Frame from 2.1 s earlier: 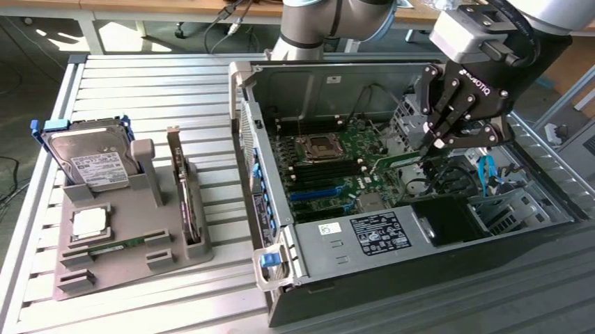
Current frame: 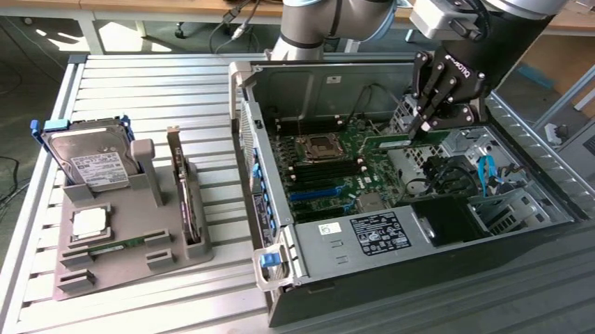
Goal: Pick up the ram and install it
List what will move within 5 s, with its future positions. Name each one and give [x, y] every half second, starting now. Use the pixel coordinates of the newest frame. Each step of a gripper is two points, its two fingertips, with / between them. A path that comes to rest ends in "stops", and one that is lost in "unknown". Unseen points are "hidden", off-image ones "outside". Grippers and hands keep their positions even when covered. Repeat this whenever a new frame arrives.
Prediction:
green RAM stick: [406, 141] [402, 135] [398, 128] [393, 122] [391, 122] [390, 124] [389, 126] [387, 129] [381, 134] [376, 139] [369, 144]
black robot gripper: [414, 141]/[411, 137] [409, 134]/[407, 131] [405, 128]/[402, 124] [401, 121]/[398, 117] [399, 121]/[396, 118] [397, 123]/[395, 120] [396, 125]/[393, 122] [394, 128]/[391, 124] [389, 133]/[386, 129] [383, 138]/[380, 134] [376, 143]/[373, 139]

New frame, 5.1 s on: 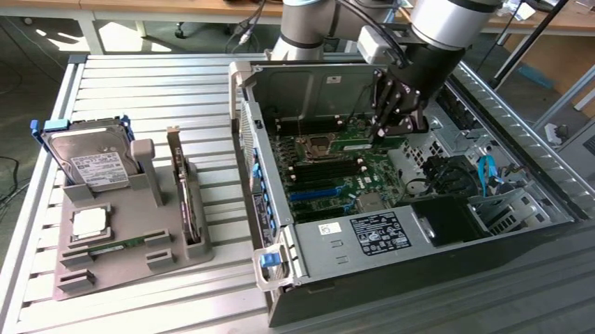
green RAM stick: [367, 145] [361, 146] [353, 149] [348, 151] [342, 153] [340, 157] [337, 160] [335, 164] [334, 166] stops
black robot gripper: [375, 144]/[372, 140] [368, 146]/[366, 142] [360, 148]/[357, 145] [354, 150]/[351, 147] [348, 152]/[346, 148] [345, 156]/[344, 153] [343, 160]/[341, 156] [341, 163]/[339, 159] stops

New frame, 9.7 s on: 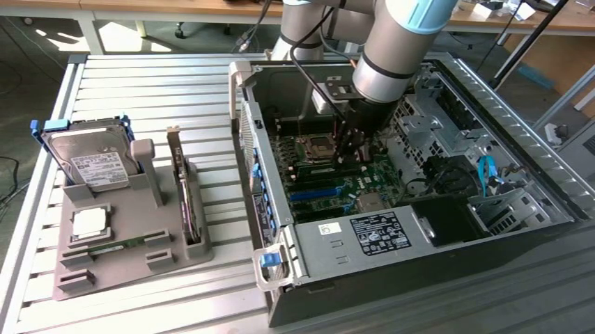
black robot gripper: [337, 169]/[335, 165] [337, 169]/[335, 165] [337, 169]/[335, 165] [337, 169]/[335, 165] [337, 168]/[335, 164] [338, 167]/[335, 162] [339, 166]/[336, 160] [340, 165]/[336, 157] [341, 162]/[337, 154] stops

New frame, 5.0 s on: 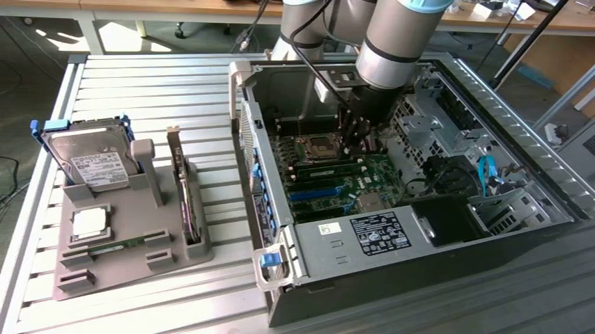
black robot gripper: [342, 159]/[339, 152] [343, 159]/[340, 154] [346, 158]/[344, 155] [354, 158]/[352, 154] [361, 158]/[359, 154] [361, 159]/[359, 156] [361, 161]/[359, 157] stops

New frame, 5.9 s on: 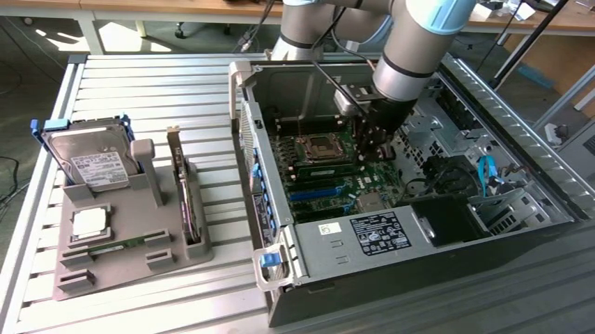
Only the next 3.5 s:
black robot gripper: [357, 166]/[355, 162] [346, 167]/[345, 163] [337, 168]/[335, 164] [332, 168]/[331, 164] stops

